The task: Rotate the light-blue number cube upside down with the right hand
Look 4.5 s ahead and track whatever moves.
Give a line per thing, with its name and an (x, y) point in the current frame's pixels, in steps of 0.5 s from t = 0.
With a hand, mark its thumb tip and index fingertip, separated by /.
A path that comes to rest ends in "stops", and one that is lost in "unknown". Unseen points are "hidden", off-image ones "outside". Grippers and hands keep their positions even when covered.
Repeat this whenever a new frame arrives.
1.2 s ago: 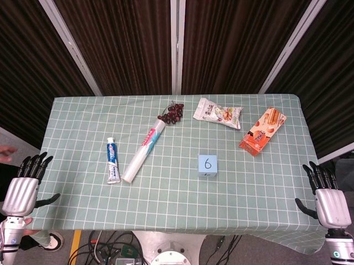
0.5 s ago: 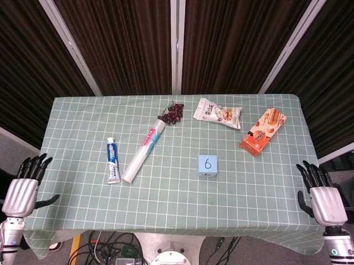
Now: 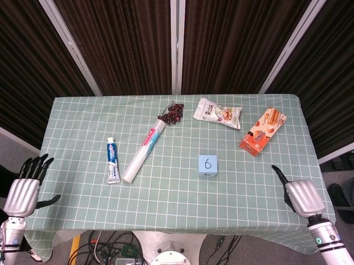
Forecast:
light-blue number cube: (207, 166) (207, 166) (206, 166) (200, 166) (191, 164) (190, 161) (192, 154) (192, 151) stops
left robot hand: (60, 196)/(53, 158) (57, 196)/(50, 158) (54, 196)/(46, 158) (53, 195)/(44, 158) (49, 196)/(38, 158) (45, 196)/(33, 158) (43, 196)/(31, 158) (41, 196)/(29, 158) (43, 196)/(31, 158) (46, 195)/(35, 158)
right robot hand: (286, 194)/(272, 166) (261, 188)/(245, 169) (237, 185)/(222, 172) (222, 186)/(206, 174) (203, 183)/(188, 173) (193, 176)/(180, 166) (193, 164)/(182, 154) (192, 159)/(182, 148) (201, 152)/(191, 139) (216, 145)/(204, 129)

